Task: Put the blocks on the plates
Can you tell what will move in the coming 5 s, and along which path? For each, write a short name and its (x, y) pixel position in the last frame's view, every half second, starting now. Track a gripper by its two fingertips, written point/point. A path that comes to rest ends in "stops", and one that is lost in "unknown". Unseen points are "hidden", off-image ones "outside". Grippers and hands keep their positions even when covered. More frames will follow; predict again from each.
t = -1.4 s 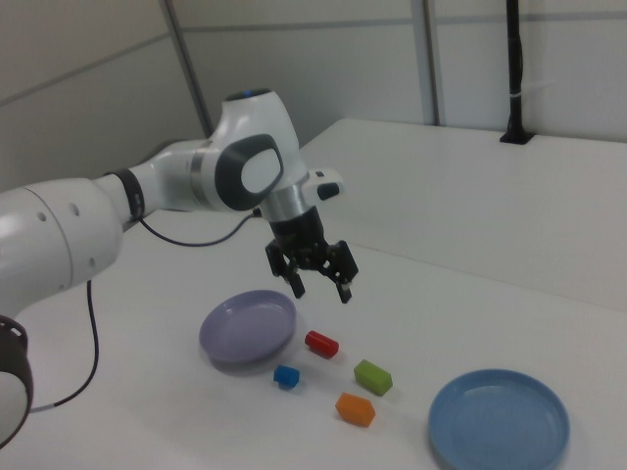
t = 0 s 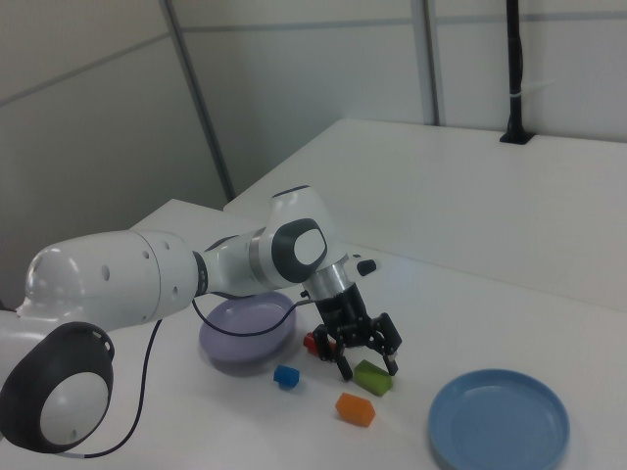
green block: (373, 377) (382, 370) (391, 363) (413, 370) (455, 395) (470, 406) (472, 410) stops
orange block: (355, 409) (355, 409) (355, 409) (355, 409) (355, 409) (355, 409) (355, 409) (355, 409) (355, 409) (358, 407) (401, 382)
gripper: (394, 373)/(352, 378) (396, 378)/(362, 383) (398, 375)/(366, 380) (435, 360)/(401, 361) (492, 402)/(454, 399) (483, 371)/(434, 367) (399, 360)/(348, 359) (358, 411)/(307, 409) (380, 424)/(331, 426) (379, 414)/(335, 417) (372, 413)/(344, 416)

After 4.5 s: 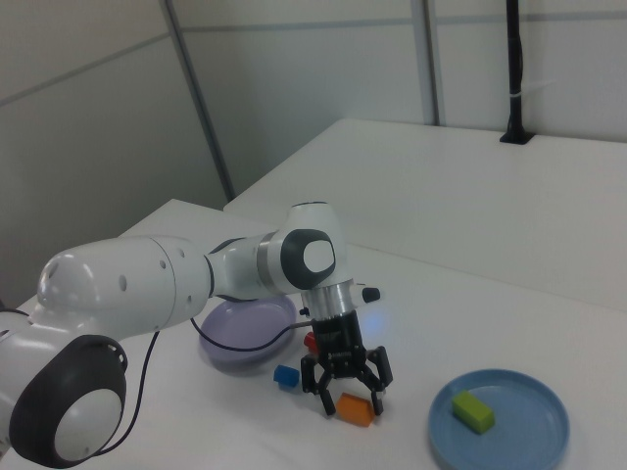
orange block: (355, 409) (398, 384) (441, 359) (480, 348) (496, 381) (499, 385) (502, 390) stops
gripper: (379, 413)/(334, 417) (371, 416)/(343, 418) (413, 351)/(385, 352) (505, 349)/(475, 349) (516, 391)/(483, 391) (506, 367)/(460, 367) (410, 301)/(368, 304) (347, 321)/(309, 323) (328, 329)/(290, 332) (330, 337)/(292, 340) (342, 339)/(305, 343)

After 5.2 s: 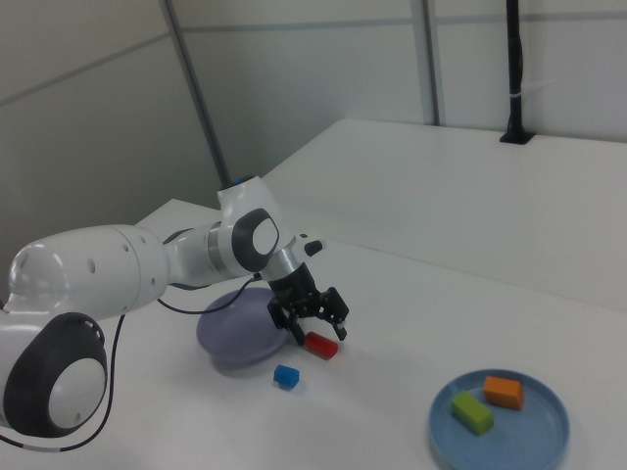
red cylinder block: (320, 345) (322, 345) (324, 346) (315, 341) (292, 329) (269, 317) (261, 316) (261, 322) stops
gripper: (343, 338)/(305, 342) (345, 340)/(307, 344) (341, 349)/(310, 352) (342, 348)/(314, 351) (313, 313)/(284, 316) (285, 312)/(257, 317) (273, 306)/(236, 314) (272, 322)/(232, 333) (300, 357)/(260, 367) (312, 372)/(271, 382) (305, 379)/(280, 385)

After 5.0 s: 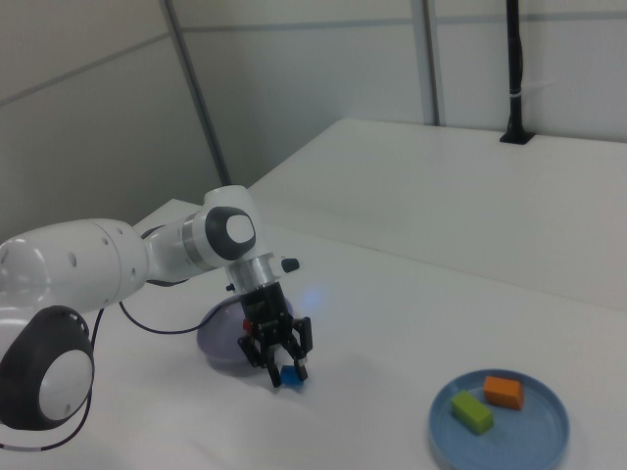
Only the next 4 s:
blue cube: (291, 376) (288, 359) (270, 346) (242, 336) stops
gripper: (305, 379)/(280, 385) (301, 374)/(284, 378) (272, 339)/(255, 344) (260, 328)/(226, 339) (277, 266)/(236, 272) (279, 272)/(235, 266) (286, 277)/(244, 267) (267, 232)/(231, 222) (263, 234)/(251, 230)

